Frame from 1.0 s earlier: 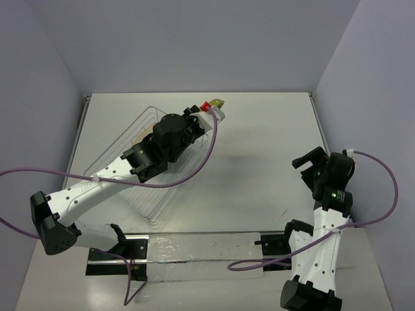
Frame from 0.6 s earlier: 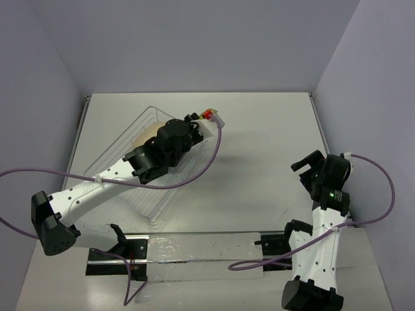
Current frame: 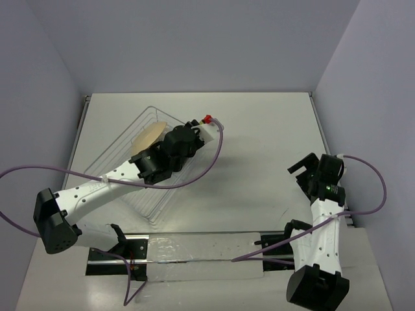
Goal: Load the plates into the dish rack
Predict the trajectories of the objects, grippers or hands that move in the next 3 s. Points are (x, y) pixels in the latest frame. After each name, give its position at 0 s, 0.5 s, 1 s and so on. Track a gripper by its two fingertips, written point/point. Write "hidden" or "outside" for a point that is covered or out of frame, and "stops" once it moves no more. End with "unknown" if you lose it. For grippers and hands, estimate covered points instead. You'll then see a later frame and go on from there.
yellow-green plate: (191, 139) (187, 145) (183, 153) (181, 157) (180, 157) hidden (180, 157)
robot's left gripper: (190, 128)/(194, 132) (189, 136)/(192, 140) (182, 146)/(185, 150) (181, 151)/(186, 158) (182, 146)/(196, 162) (187, 119)/(211, 133) (91, 126)/(111, 110)

